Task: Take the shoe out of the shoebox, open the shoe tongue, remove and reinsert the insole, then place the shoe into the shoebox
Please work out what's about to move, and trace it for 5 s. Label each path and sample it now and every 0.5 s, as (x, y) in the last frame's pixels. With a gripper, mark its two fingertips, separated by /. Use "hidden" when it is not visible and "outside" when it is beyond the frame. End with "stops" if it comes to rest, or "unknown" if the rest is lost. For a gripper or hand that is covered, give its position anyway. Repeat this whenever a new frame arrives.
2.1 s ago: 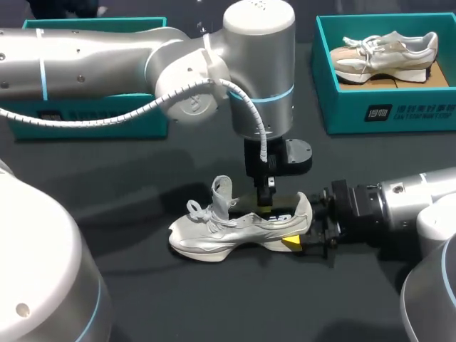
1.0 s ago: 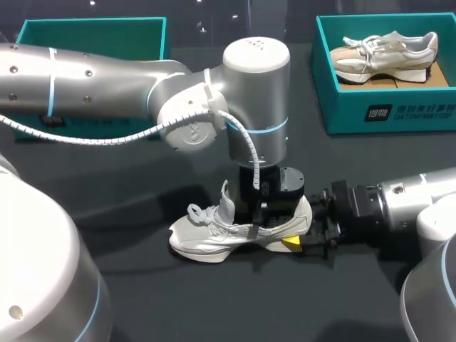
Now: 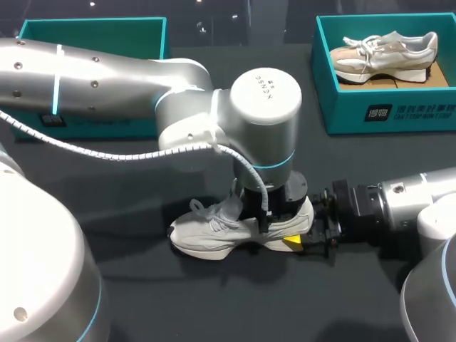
blue and black insole: (242, 229) (242, 225) (242, 220) (244, 214) (252, 206) (261, 202) (263, 203) (265, 203) (270, 201) (274, 199) (284, 185)
robot's left gripper: (259, 220)/(260, 229) (257, 223)/(257, 224) (249, 215)/(249, 216) (245, 205)/(246, 206) (261, 196)/(261, 196) (274, 182)/(277, 196) (276, 185)/(281, 205) (277, 194)/(283, 212) (281, 195)/(286, 208) (292, 200)/(293, 202) (304, 187)/(304, 189)

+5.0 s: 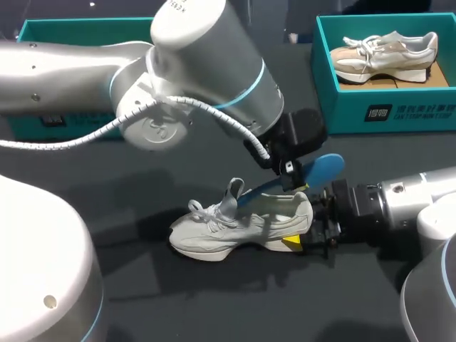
blue and black insole: (284, 185) (303, 157) (288, 145) (272, 131) (246, 127) (233, 133) (237, 131) stops
robot's left gripper: (304, 187)/(304, 189) (329, 161)/(330, 163) (317, 141)/(318, 143) (303, 116)/(304, 117) (269, 111)/(269, 112) (251, 119)/(251, 120) (253, 114)/(253, 115) (252, 119)/(252, 120) stops
robot's right gripper: (283, 241)/(282, 213) (283, 241)/(282, 213) (283, 241)/(282, 213) (283, 241)/(282, 213) (283, 241)/(282, 213) (283, 241)/(282, 213) (283, 241)/(282, 213) (284, 240)/(283, 212) (296, 241)/(294, 210) (298, 231)/(298, 201) (298, 233)/(298, 202)

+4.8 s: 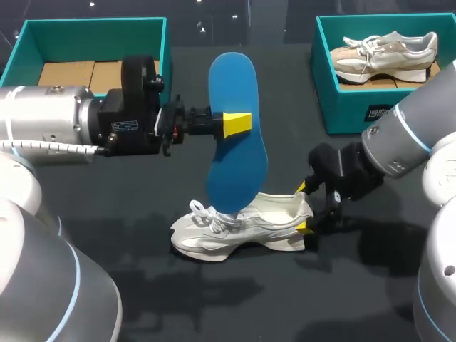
white sneaker: (242, 226) (242, 227) (242, 227) (242, 227) (242, 227) (242, 227) (242, 227) (242, 220) (241, 213) (241, 206) (244, 201)
robot's right gripper: (298, 231)/(298, 200) (302, 234)/(304, 202) (299, 227)/(302, 194) (292, 229)/(293, 194) (277, 216)/(276, 181) (265, 217)/(264, 184) (259, 217)/(258, 194) (258, 214)/(257, 212) (258, 205)/(258, 204) (263, 201)/(263, 200) (260, 197)/(261, 196)

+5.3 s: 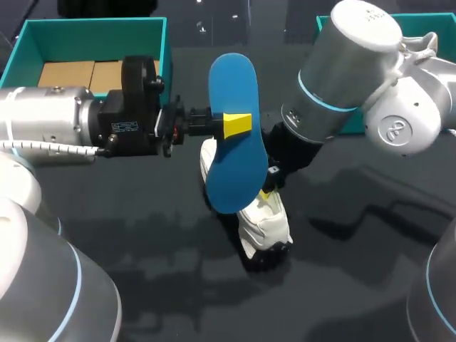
white sneaker: (245, 198) (250, 199) (254, 199) (250, 199) stops
blue and black insole: (237, 135) (237, 135) (237, 135) (237, 135) (237, 135) (236, 134) (235, 126) (236, 96) (246, 87) (237, 90) (230, 102)
robot's left gripper: (251, 119)/(251, 121) (251, 119)/(251, 121) (251, 119)/(251, 121) (251, 119)/(251, 121) (251, 119)/(251, 121) (251, 119)/(251, 121) (251, 115)/(251, 117) (251, 95)/(251, 98) (263, 93)/(263, 97) (249, 103)/(249, 105) (244, 120)/(244, 123)
robot's right gripper: (262, 197)/(263, 196) (264, 198)/(265, 198) (263, 201)/(264, 201) (260, 203)/(261, 203) (251, 202)/(264, 202) (247, 189)/(280, 193) (253, 175)/(284, 185) (273, 154)/(298, 172) (279, 146)/(299, 165) (281, 126)/(297, 151) (282, 117)/(297, 144)

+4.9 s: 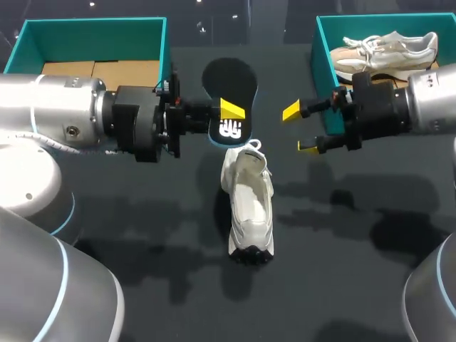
blue and black insole: (230, 100) (228, 109) (232, 110) (234, 112) (233, 121) (240, 123) (246, 123) (249, 125) (250, 126) (251, 128) (253, 131)
robot's left gripper: (244, 117)/(244, 120) (243, 124)/(242, 126) (241, 124)/(240, 126) (252, 126)/(252, 128) (248, 136)/(248, 138) (254, 139)/(254, 141) (262, 141)/(261, 143) (265, 144)/(265, 146) (265, 148)/(265, 150) (266, 151)/(266, 152) (266, 146)/(265, 155)
robot's right gripper: (282, 118)/(296, 144) (282, 117)/(296, 144) (282, 117)/(297, 143) (283, 117)/(297, 143) (281, 107)/(292, 135) (271, 105)/(278, 133) (255, 112)/(259, 131) (249, 119)/(251, 132) (249, 126)/(250, 135) (246, 127)/(246, 131) (246, 128)/(246, 129)

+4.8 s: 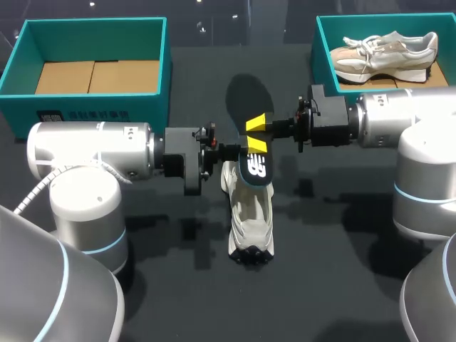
robot's left gripper: (266, 150)/(266, 152) (253, 129)/(248, 152) (226, 113)/(216, 143) (224, 114)/(214, 144) (219, 92)/(200, 125) (223, 77)/(196, 107) (244, 55)/(207, 79) (266, 56)/(222, 70) (275, 67)/(230, 71) (284, 62)/(238, 66) (260, 66)/(216, 76)

